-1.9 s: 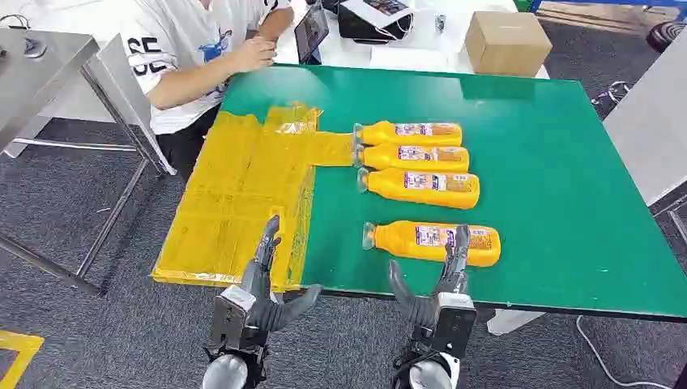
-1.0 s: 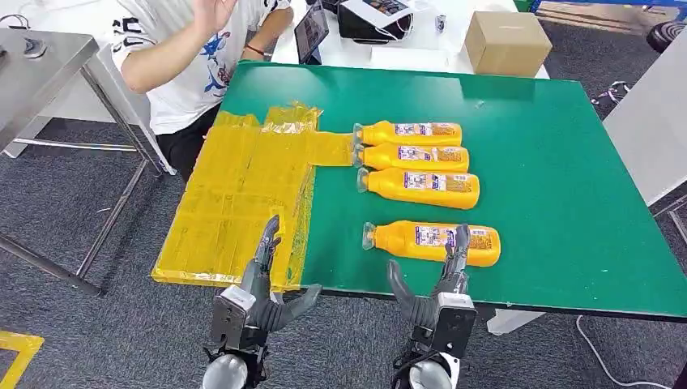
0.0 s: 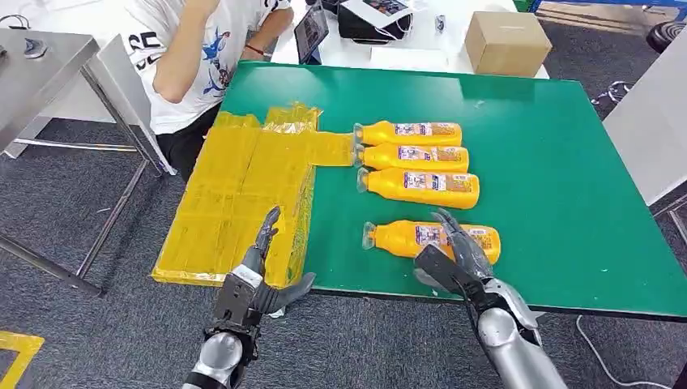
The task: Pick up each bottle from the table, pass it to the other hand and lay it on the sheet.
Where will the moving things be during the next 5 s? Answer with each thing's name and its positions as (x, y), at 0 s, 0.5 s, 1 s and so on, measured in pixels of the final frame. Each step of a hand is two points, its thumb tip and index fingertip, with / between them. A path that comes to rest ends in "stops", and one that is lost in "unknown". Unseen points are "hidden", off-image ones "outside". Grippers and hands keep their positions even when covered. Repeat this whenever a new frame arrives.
orange juice bottle: (436, 242) (443, 243) (448, 244) (448, 243) (449, 244) (449, 241) (449, 237) (448, 237) (436, 236) (408, 221) (419, 185)
left robot hand: (313, 274)/(278, 207) (313, 273)/(279, 207) (315, 272)/(281, 206) (318, 274)/(286, 208) (319, 277)/(288, 211) (320, 277)/(289, 213) (321, 278)/(292, 214) (322, 278)/(293, 214) (321, 277)/(292, 214) stops
right robot hand: (415, 271)/(439, 210) (432, 266)/(446, 200) (438, 262)/(443, 193) (438, 262)/(437, 199) (455, 267)/(453, 211) (469, 273)/(473, 215) (480, 275)/(486, 219) (482, 274)/(485, 222) (472, 276)/(477, 228) (444, 258)/(456, 213) (434, 232)/(468, 191)
human hand (person's right) on the left: outside outside (215, 24)/(223, 26) (217, 29)/(225, 30) (221, 33)/(228, 34) (225, 35)/(233, 37) (229, 37)/(238, 42) stops

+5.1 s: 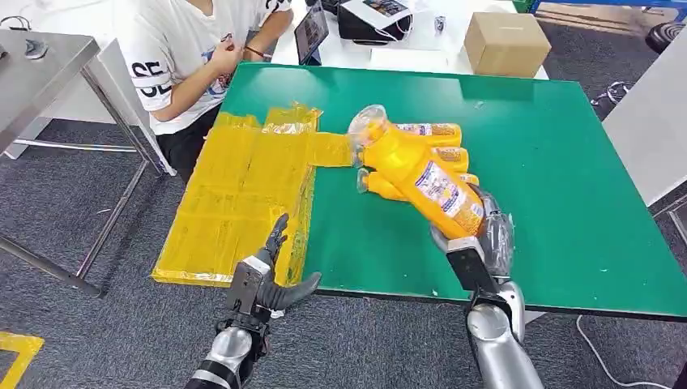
orange juice bottle: (423, 177) (388, 205) (330, 241) (305, 259) (301, 264) (296, 269) (284, 257) (243, 202) (229, 182) (239, 171) (241, 212)
orange juice bottle: (422, 187) (422, 187) (422, 187) (422, 187) (422, 187) (422, 187) (422, 187) (422, 187) (422, 187) (428, 198) (444, 239)
left robot hand: (320, 274)/(287, 214) (325, 277)/(308, 215) (327, 281)/(315, 213) (327, 284)/(316, 219) (325, 286)/(314, 232) (323, 289)/(311, 242) (312, 277)/(293, 234) (278, 216)/(234, 194) (260, 197)/(219, 169) (240, 192)/(243, 147) (248, 231)/(260, 197)
right robot hand: (433, 227)/(472, 186) (396, 254)/(435, 211) (342, 291)/(374, 244) (316, 309)/(346, 261) (309, 314)/(340, 266) (303, 318)/(334, 267) (304, 311)/(335, 243) (328, 274)/(351, 210) (374, 260)/(392, 191) (428, 249)/(471, 168) (429, 249)/(470, 167)
human hand (person's right) on the left: (229, 38)/(238, 42) (229, 38)/(238, 42) (228, 37)/(238, 42) (228, 37)/(237, 42) (228, 37)/(237, 42) (228, 38)/(237, 42) (227, 38)/(237, 42) (236, 38)/(245, 44) (295, 77)/(302, 89) (378, 182)/(385, 201) (388, 218)/(393, 238)

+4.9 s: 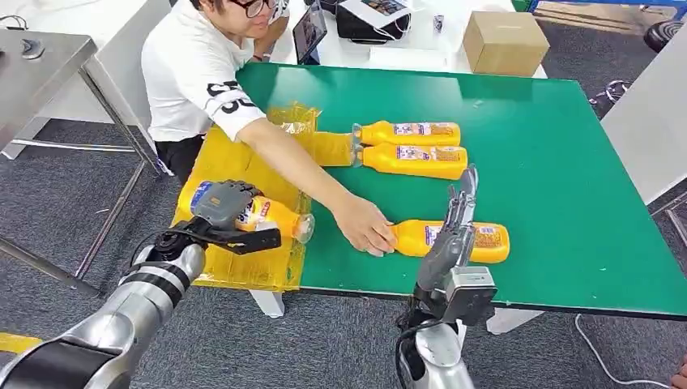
orange juice bottle: (242, 208) (240, 224) (244, 228) (244, 228) (244, 228) (245, 217) (251, 148) (256, 107) stops
left robot hand: (249, 228)/(261, 193) (247, 241)/(261, 206) (259, 243)/(272, 201) (267, 243)/(274, 199) (269, 236)/(274, 193) (261, 223)/(262, 178) (223, 182)/(171, 131) (257, 217)/(198, 159) (263, 219)/(207, 160) (268, 222)/(216, 161) (273, 224)/(224, 162)
right robot hand: (429, 249)/(472, 167) (424, 247)/(460, 168) (410, 248)/(438, 170) (406, 251)/(430, 174) (403, 253)/(425, 175) (396, 239)/(420, 174) (357, 234)/(396, 178) (418, 242)/(442, 188) (443, 257)/(462, 204) (465, 265)/(479, 208) (472, 260)/(482, 202)
human hand (person's right) on the left: (390, 224)/(396, 242) (352, 161)/(351, 183) (221, 13)/(225, 17) (213, 78)/(214, 86) (212, 155)/(192, 178) (213, 186)/(191, 214) (218, 127)/(209, 152) (225, 78)/(216, 100) (228, 47)/(231, 59) (232, 41)/(241, 48) (235, 46)/(245, 53)

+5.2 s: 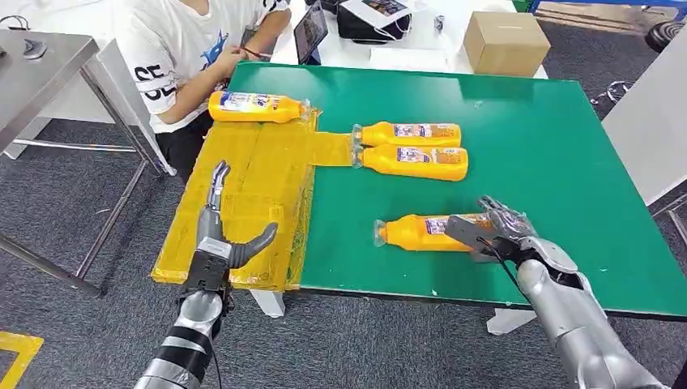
orange juice bottle: (444, 233) (430, 231) (420, 227) (415, 225) (412, 218) (430, 144) (465, 136) (456, 153) (354, 218) (332, 233) (321, 242)
orange juice bottle: (413, 161) (413, 161) (413, 161) (413, 163) (414, 163) (419, 199) (427, 240) stops
left robot hand: (275, 225)/(227, 163) (284, 225)/(239, 163) (290, 227)/(248, 164) (294, 229)/(251, 165) (295, 230)/(252, 165) (300, 231)/(258, 172) (302, 230)/(262, 173) (308, 237)/(276, 178) (325, 253)/(290, 194) (334, 257)/(297, 200) (337, 261)/(316, 193)
right robot hand: (472, 257)/(481, 200) (453, 257)/(452, 201) (444, 255)/(440, 201) (440, 254)/(433, 208) (432, 246)/(435, 204) (433, 191)/(479, 145) (455, 188)/(512, 144) (442, 202)/(496, 160) (357, 264)/(387, 214) (338, 276)/(364, 228) (327, 285)/(352, 237)
human hand (person's right) on the left: (236, 46)/(246, 53) (258, 47)/(265, 55) (294, 49)/(297, 60) (365, 141)/(372, 155) (365, 148)/(372, 162) (371, 180)/(380, 199) (370, 202)/(376, 222) (330, 122)/(331, 131) (250, 52)/(257, 60) (238, 47)/(247, 54) (238, 47)/(247, 54)

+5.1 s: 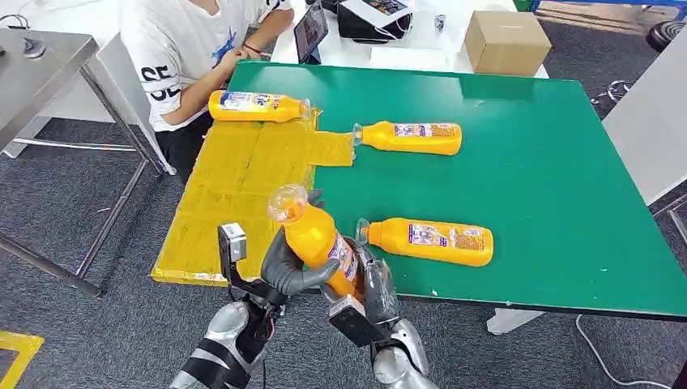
orange juice bottle: (319, 244) (317, 248) (316, 252) (312, 253) (283, 228) (235, 183) (213, 164) (227, 189) (244, 218) (245, 226) (247, 229)
left robot hand: (338, 262)/(320, 191) (339, 263)/(323, 202) (339, 264)/(327, 214) (335, 264)/(326, 217) (307, 230)/(275, 201) (263, 180)/(215, 160) (248, 165)/(209, 132) (259, 198)/(251, 160) (269, 232)/(286, 197) (272, 244)/(289, 214) (276, 250)/(294, 214)
right robot hand: (325, 287)/(350, 239) (320, 291)/(347, 244) (315, 296)/(344, 249) (308, 296)/(341, 235) (318, 281)/(341, 209) (358, 260)/(375, 177) (391, 246)/(418, 158) (412, 237)/(450, 152) (425, 232)/(468, 148) (419, 232)/(458, 150) (394, 225)/(444, 155)

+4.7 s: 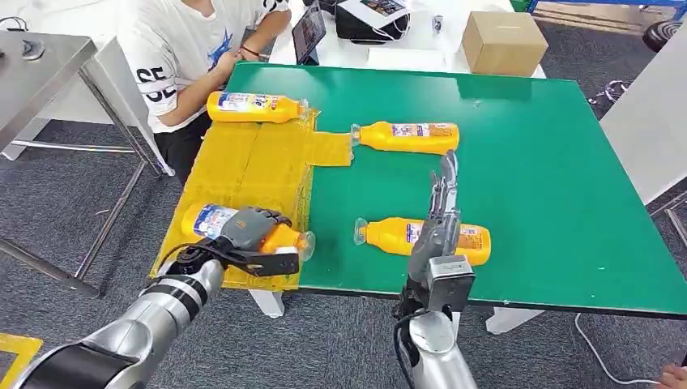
orange juice bottle: (245, 230) (249, 229) (249, 232) (248, 234) (248, 166) (251, 133) stops
orange juice bottle: (428, 241) (428, 241) (428, 241) (428, 241) (428, 241) (428, 241) (428, 239) (427, 236) (426, 235) (424, 233) (413, 226)
left robot hand: (273, 250)/(290, 222) (278, 249)/(296, 208) (277, 251)/(295, 213) (269, 239)/(289, 203) (234, 196)/(194, 149) (221, 188)/(157, 136) (231, 204)/(172, 151) (249, 217)/(201, 163) (254, 219)/(210, 165) (262, 221)/(221, 166) (272, 225)/(233, 170)
right robot hand: (414, 232)/(452, 152) (381, 220)/(438, 157) (362, 220)/(433, 158) (361, 220)/(429, 160) (368, 235)/(418, 175) (383, 247)/(420, 188) (404, 255)/(429, 196) (418, 257)/(431, 198) (428, 258)/(433, 200) (434, 257)/(433, 207) (423, 252)/(425, 208)
human hand (person's right) on the left: (234, 48)/(242, 55) (230, 49)/(237, 55) (220, 48)/(227, 55) (220, 169)/(211, 177) (215, 133)/(206, 153) (201, 106)/(202, 128) (195, 120)/(199, 137) (204, 161)/(198, 173) stops

